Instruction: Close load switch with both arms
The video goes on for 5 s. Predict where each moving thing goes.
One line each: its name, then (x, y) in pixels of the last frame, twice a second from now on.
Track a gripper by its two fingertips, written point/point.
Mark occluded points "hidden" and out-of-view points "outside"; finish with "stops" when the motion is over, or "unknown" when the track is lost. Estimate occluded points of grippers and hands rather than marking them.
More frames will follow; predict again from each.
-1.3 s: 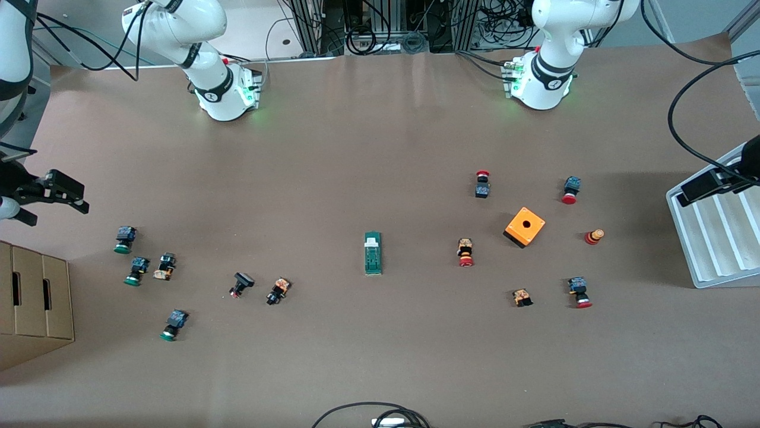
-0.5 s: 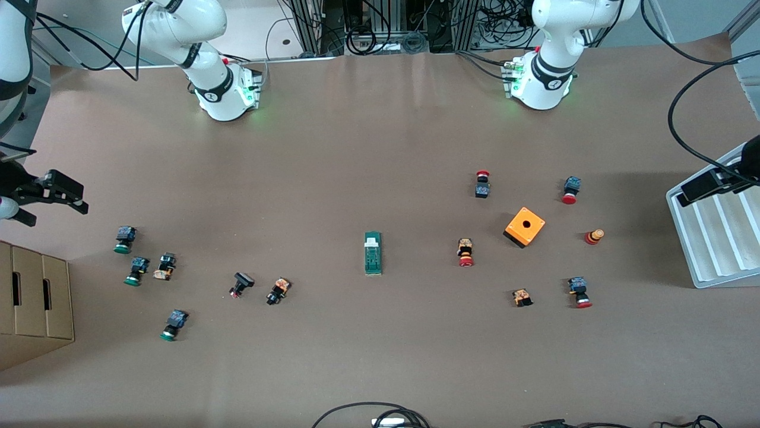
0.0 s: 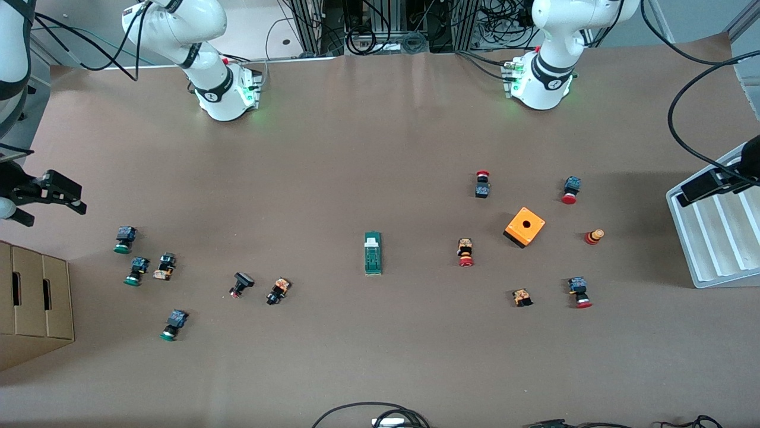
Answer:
robot's left gripper: (682, 202)/(731, 189) (673, 205)/(725, 194) (645, 205)/(698, 198) (610, 207)/(664, 205) (558, 193)/(615, 192) (482, 184)/(538, 180) (400, 166)/(448, 159) (364, 169)/(407, 160) (354, 190)/(392, 182) (356, 212)/(392, 204) (356, 222)/(389, 217)

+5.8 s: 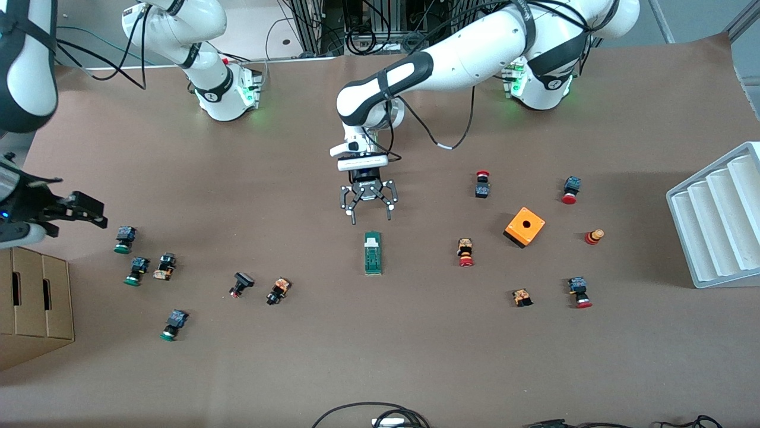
robot's left gripper: (358, 226)/(390, 222) (361, 228)/(392, 222) (356, 229)/(386, 224) (358, 232)/(388, 228) (360, 238)/(390, 234) (357, 243)/(387, 239) (356, 241)/(386, 237) (357, 238)/(386, 235) (359, 239)/(388, 235) (364, 241)/(390, 237) (367, 242)/(387, 239)
robot's right gripper: (60, 233)/(104, 224) (114, 237)/(154, 230) (217, 235)/(250, 243) (299, 237)/(326, 258) (339, 235)/(356, 263) (348, 237)/(364, 266) (351, 241)/(363, 271) (356, 241)/(367, 270) (362, 239)/(372, 269) (367, 239)/(377, 266) (368, 240)/(377, 265)

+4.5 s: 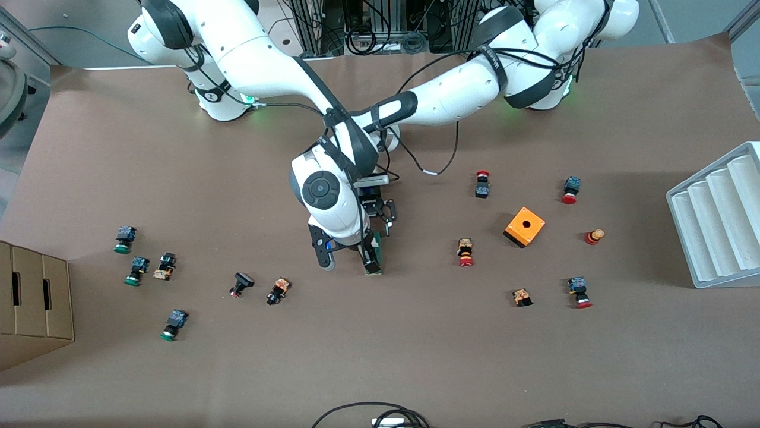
robot's right gripper: (367, 239)/(377, 267) (368, 240)/(377, 265) (367, 243)/(374, 266) (369, 239)/(376, 259) (371, 236)/(377, 253) (372, 235)/(377, 249) stops

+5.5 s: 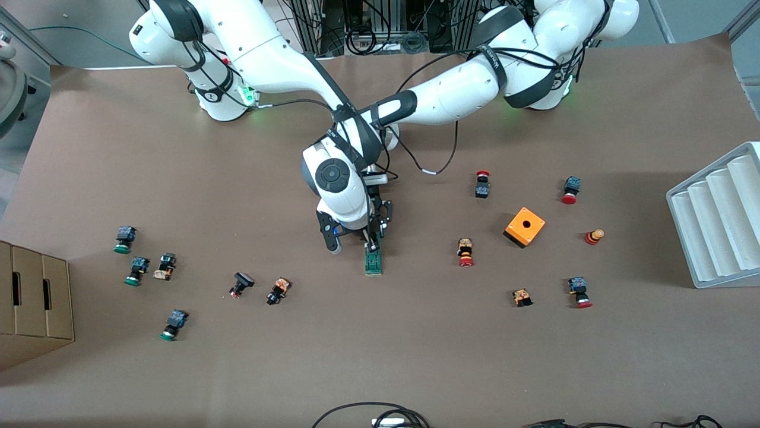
robot's right gripper: (374, 238)/(376, 245) (374, 239)/(376, 245) (374, 245)/(376, 251) (372, 252)/(374, 259) (373, 256)/(375, 263) (374, 260)/(376, 268) (374, 267)/(376, 274) (373, 272)/(374, 279) (373, 273)/(374, 280) (373, 270)/(376, 284) (342, 258)/(356, 288)

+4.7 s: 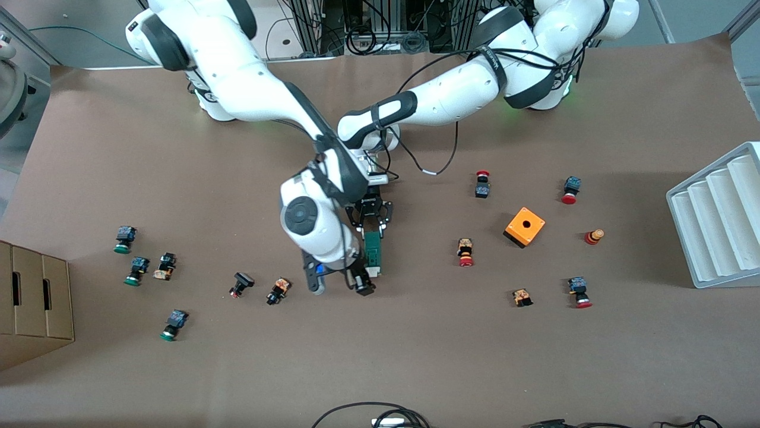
robot's left gripper: (368, 241)/(384, 239) (367, 241)/(385, 238) (360, 239)/(390, 236) (354, 237)/(384, 233) (347, 228)/(379, 222) (346, 215)/(380, 209) (347, 204)/(385, 198) (350, 195)/(392, 191) (374, 189)/(421, 187) (421, 193)/(475, 194) (473, 211)/(530, 210)
robot's right gripper: (366, 266)/(372, 288) (312, 252)/(331, 281) (246, 237)/(273, 257) (161, 221)/(197, 227) (81, 209)/(121, 204) (73, 196)/(115, 189) (47, 200)/(90, 192) (58, 209)/(99, 203) (67, 211)/(108, 207) (75, 211)/(116, 207) (79, 212)/(121, 206)

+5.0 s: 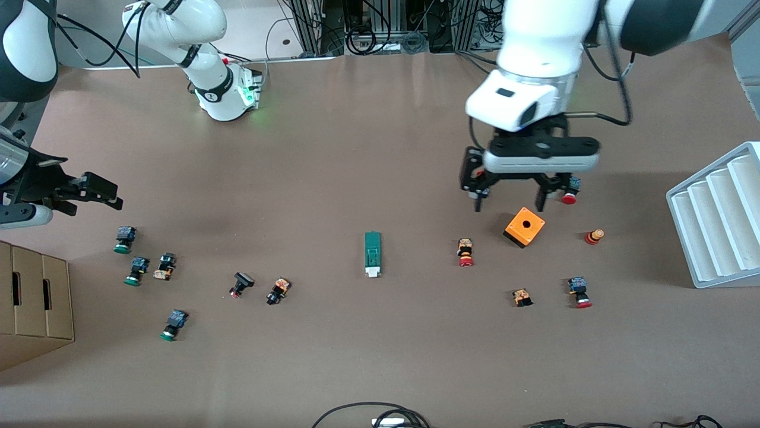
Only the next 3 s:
robot's left gripper: (477, 212)/(534, 211) (562, 226)/(620, 223) (648, 228)/(700, 219) (673, 220)/(724, 211) (685, 212)/(735, 201) (680, 204)/(732, 193) (667, 203)/(720, 193)

